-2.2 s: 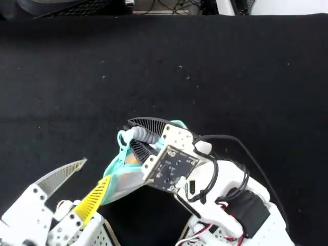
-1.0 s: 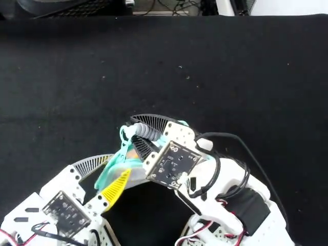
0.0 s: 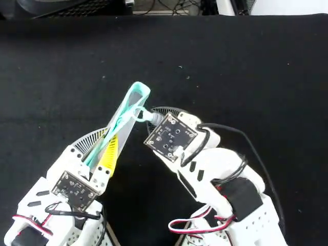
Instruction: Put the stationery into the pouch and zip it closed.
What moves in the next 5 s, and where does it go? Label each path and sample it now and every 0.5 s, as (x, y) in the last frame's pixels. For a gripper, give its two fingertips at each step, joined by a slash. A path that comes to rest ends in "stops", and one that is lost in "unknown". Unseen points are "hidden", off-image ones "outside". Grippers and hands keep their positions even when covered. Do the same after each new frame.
right gripper: (147, 114)/(151, 109) (151, 116)/(157, 111) (139, 126)/(148, 110) (135, 130)/(150, 105) (131, 129)/(143, 105) (117, 129)/(128, 109) (126, 117)/(130, 110) (137, 107)/(141, 100) (133, 104)/(138, 96) (127, 107)/(131, 100) (125, 106)/(133, 94)

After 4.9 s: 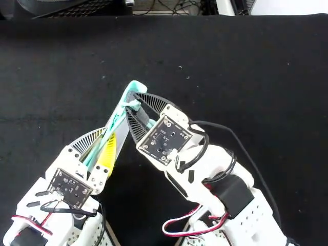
translucent pouch with teal zipper: (117, 127) (115, 126) (117, 126) (119, 126) (122, 126) (132, 107) (133, 109) (133, 117) (130, 121) (126, 126) (125, 125)
left gripper: (108, 127)/(114, 133) (107, 127)/(113, 132) (109, 127)/(115, 132) (112, 128)/(118, 132) (113, 128)/(118, 132) (118, 106)/(124, 109) (121, 113)/(128, 118) (119, 126)/(130, 131) (115, 126)/(126, 131) (112, 124)/(119, 128) (109, 124)/(116, 128)
right gripper: (126, 107)/(134, 93) (125, 105)/(129, 98) (133, 98)/(138, 89) (146, 88)/(152, 79) (155, 90)/(157, 81) (171, 70)/(177, 64) (152, 82)/(157, 77) (147, 91)/(154, 82) (140, 98)/(149, 86) (133, 106)/(141, 93) (140, 116)/(152, 98)

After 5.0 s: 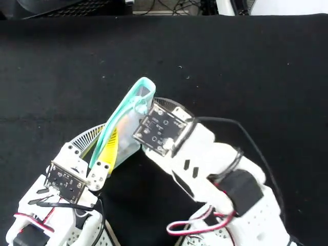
right gripper: (140, 116)/(152, 98) (129, 107)/(142, 88) (130, 106)/(143, 89) (138, 99)/(151, 84) (143, 104)/(155, 90) (142, 115)/(153, 100) (137, 113)/(148, 97) (140, 98)/(148, 88) (145, 91)/(152, 84) (148, 93)/(157, 83) (148, 93)/(157, 83)

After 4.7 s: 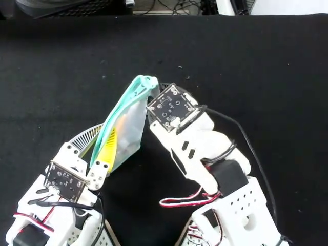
right gripper: (149, 94)/(158, 83) (147, 93)/(156, 82) (146, 91)/(154, 81) (145, 89)/(152, 80) (144, 85)/(149, 78) (165, 77)/(170, 71) (172, 86)/(182, 77) (169, 89)/(188, 75) (164, 66)/(185, 53) (148, 55)/(162, 46) (138, 87)/(146, 73)

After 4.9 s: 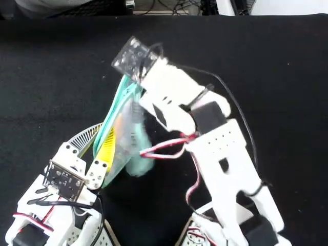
right gripper: (136, 87)/(143, 73) (144, 87)/(157, 73) (143, 87)/(161, 74) (133, 97)/(149, 81) (133, 108)/(150, 86) (122, 118)/(140, 93) (124, 115)/(140, 93) (126, 111)/(140, 93) (126, 107)/(137, 93) (123, 102)/(131, 92) (125, 97)/(129, 91)

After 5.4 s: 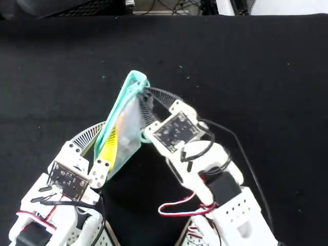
translucent pouch with teal zipper: (121, 125) (121, 124) (121, 125) (120, 125) (119, 126) (119, 126) (119, 126) (121, 124) (127, 126) (136, 130) (143, 133)
left gripper: (108, 121)/(115, 126) (108, 121)/(115, 126) (107, 121)/(114, 125) (106, 121)/(114, 125) (106, 121)/(113, 125) (106, 121)/(113, 125) (107, 121)/(114, 125) (108, 121)/(115, 126) (114, 126)/(120, 131) (123, 133)/(128, 139) (131, 138)/(134, 146)
right gripper: (139, 94)/(145, 88) (159, 78)/(164, 75) (154, 79)/(162, 71) (141, 84)/(154, 68) (137, 84)/(147, 67) (137, 84)/(145, 67) (138, 83)/(146, 67) (146, 70)/(155, 55) (153, 79)/(164, 63) (160, 104)/(173, 85) (165, 124)/(180, 103)

